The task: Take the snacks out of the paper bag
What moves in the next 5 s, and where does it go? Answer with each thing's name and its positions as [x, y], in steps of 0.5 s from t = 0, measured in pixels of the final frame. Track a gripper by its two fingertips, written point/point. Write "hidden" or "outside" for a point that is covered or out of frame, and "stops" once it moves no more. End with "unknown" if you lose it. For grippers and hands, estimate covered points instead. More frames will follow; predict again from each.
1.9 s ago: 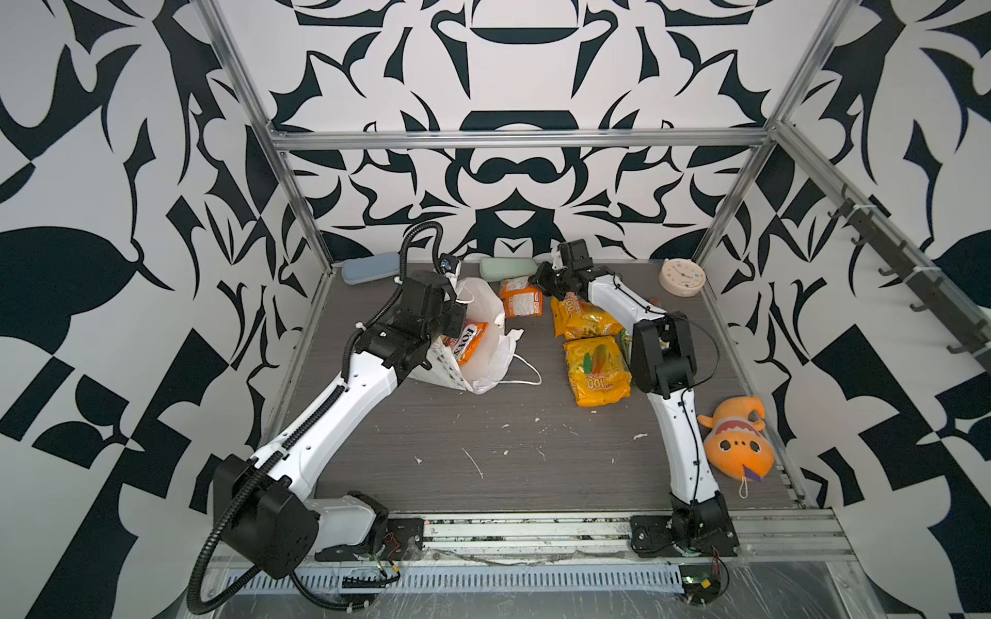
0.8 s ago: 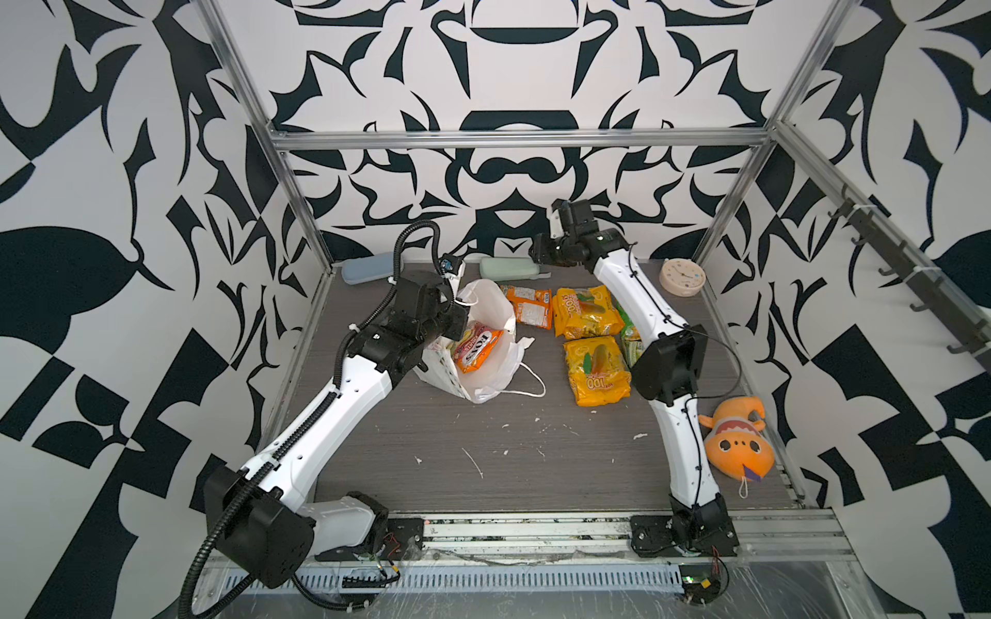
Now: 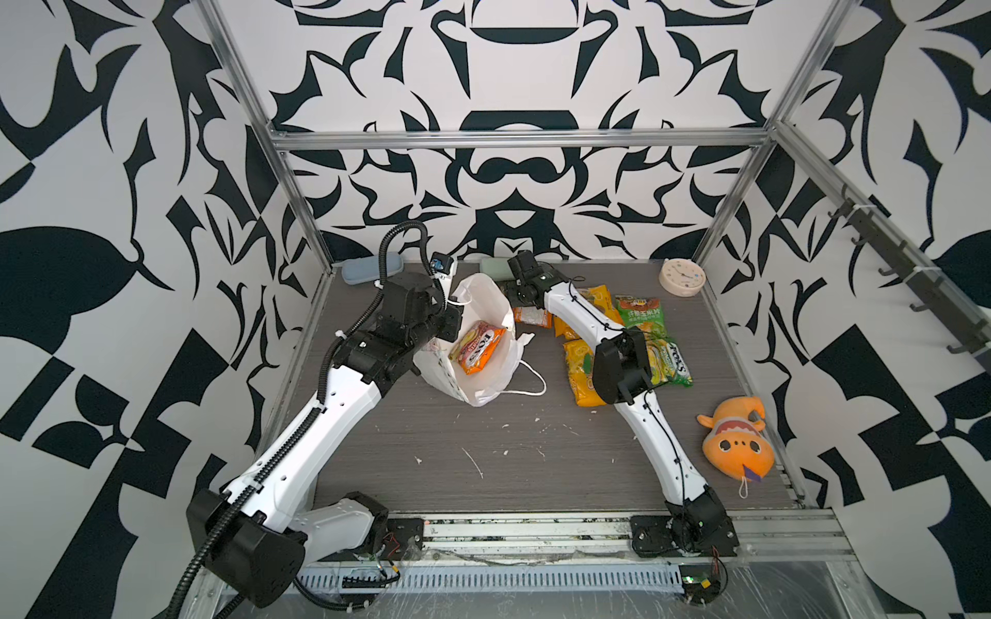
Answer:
robot's left gripper: [453, 299]/[454, 299] [453, 299]/[454, 299] [455, 300]/[456, 300] [461, 299]/[462, 300] [465, 301]/[466, 302] [466, 302]/[467, 303] [468, 303]/[469, 303] [471, 304]/[472, 305] stops
robot's right gripper: [509, 297]/[531, 294] [512, 305]/[529, 303] [504, 298]/[524, 294] [519, 268]/[534, 266] [490, 333]/[498, 333] [482, 345]/[498, 348] [480, 347]/[499, 353] [475, 352]/[493, 359] [465, 343]/[472, 347] [464, 339]/[464, 339] [466, 333]/[466, 333]

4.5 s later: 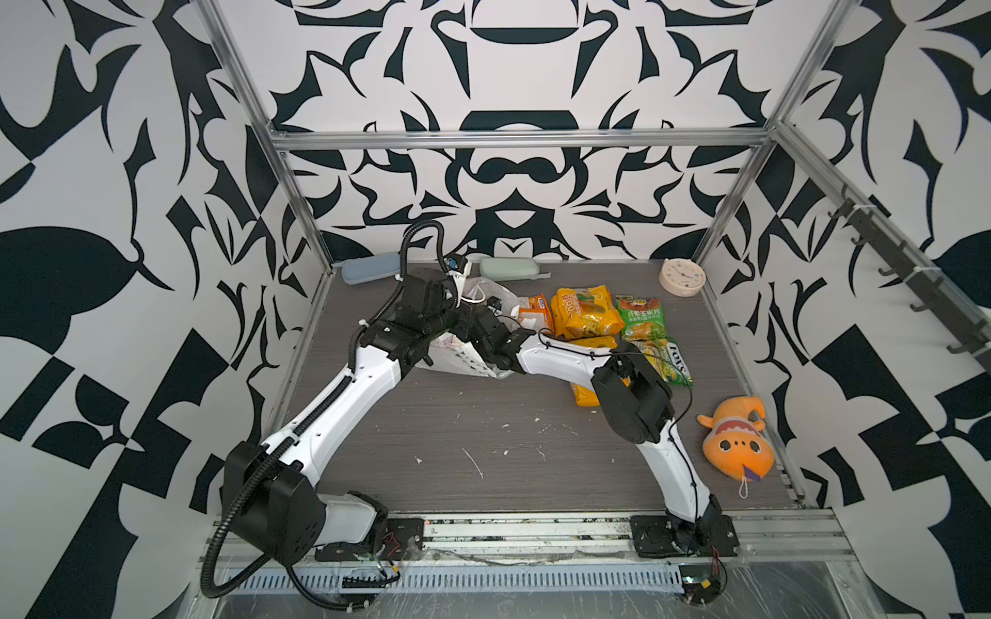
white paper bag: [468, 333] [471, 336] [471, 335] [472, 334] [472, 334] [469, 323] [459, 313] stops
orange Fox's candy packet: hidden hidden hidden [492, 336] [501, 329] [535, 287] [580, 272] [575, 322] [531, 378] [516, 392] [515, 392]
robot's left gripper: [470, 301]/[471, 302] [473, 297]/[474, 297] [471, 296]/[472, 296] [471, 297]/[472, 298] [471, 299]/[472, 299] [465, 292]/[466, 292] [426, 272]/[427, 272] [414, 286]/[415, 285] [398, 301]/[423, 291] [368, 283]/[408, 274] [347, 334]/[375, 317]
robot's right gripper: [464, 340]/[464, 340] [466, 333]/[466, 333] [479, 335]/[479, 335] [493, 337]/[493, 337] [499, 326]/[499, 326] [531, 284]/[531, 284] [612, 250]/[612, 250] [576, 286]/[576, 286] [557, 297]/[557, 297] [530, 335]/[544, 334] [525, 383]/[545, 380]

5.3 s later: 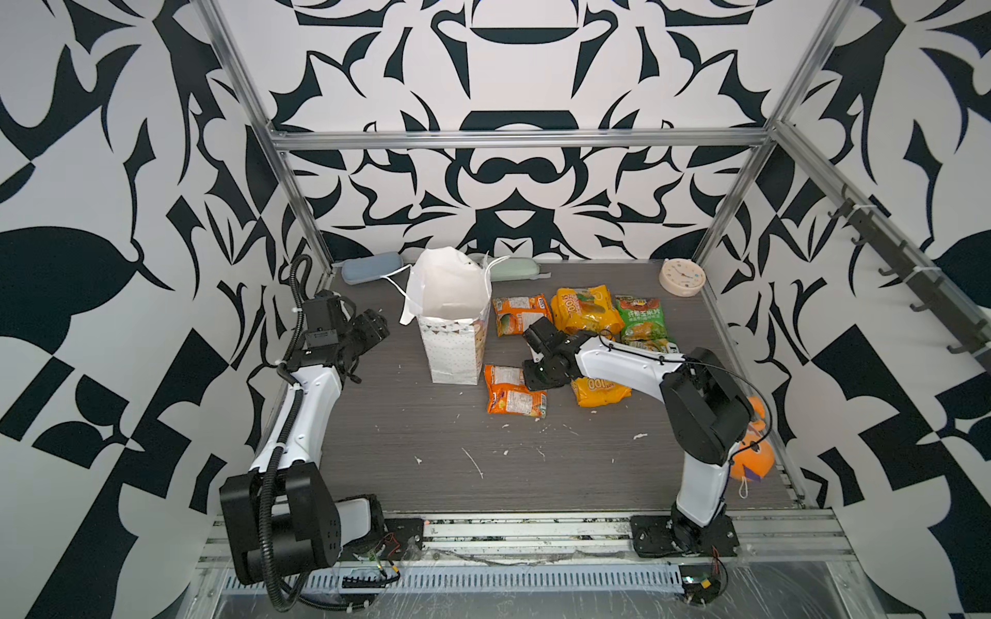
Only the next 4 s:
orange Fox's candy packet: [514, 392] [522, 376] [522, 376] [531, 362] stops
robot's left gripper: [359, 337]/[383, 320] [369, 351]/[391, 333] [378, 360]/[398, 341] [376, 358]/[397, 340] [355, 344]/[384, 323] [323, 357]/[358, 333] [328, 381]/[364, 357] [346, 369]/[384, 356] [357, 348]/[395, 342]
robot's right gripper: [528, 383]/[541, 381] [534, 364]/[547, 361] [516, 375]/[534, 372] [529, 360]/[546, 358] [527, 329]/[554, 325] [621, 333]/[661, 338] [640, 351]/[683, 358] [643, 359]/[684, 367] [635, 355]/[674, 360]

